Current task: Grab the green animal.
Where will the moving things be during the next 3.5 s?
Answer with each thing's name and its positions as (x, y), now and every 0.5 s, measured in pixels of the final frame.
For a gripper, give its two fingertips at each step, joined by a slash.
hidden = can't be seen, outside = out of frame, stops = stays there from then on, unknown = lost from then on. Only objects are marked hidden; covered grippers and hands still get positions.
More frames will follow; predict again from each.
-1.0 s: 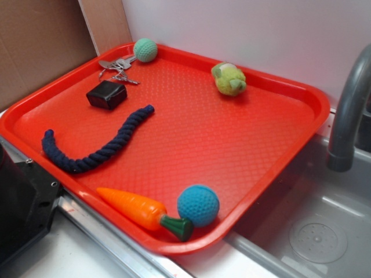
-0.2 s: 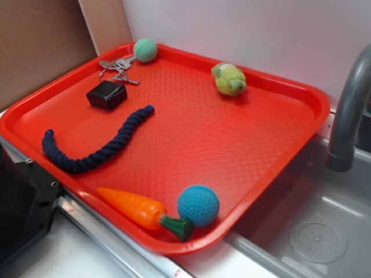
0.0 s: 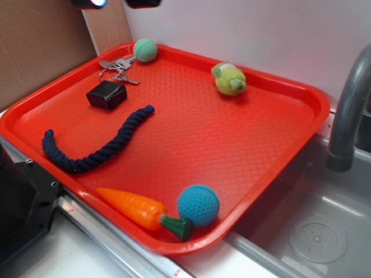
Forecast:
green plush animal: (229, 79) (229, 79) (229, 79) (229, 79) (225, 82) (214, 89) (162, 39) hidden
robot's right gripper: (109, 9)/(153, 5) (170, 54)/(214, 40) (197, 68)/(238, 56) (197, 70)/(237, 59) (211, 90)/(250, 79) (211, 98)/(237, 93) (165, 56)/(189, 55) outside

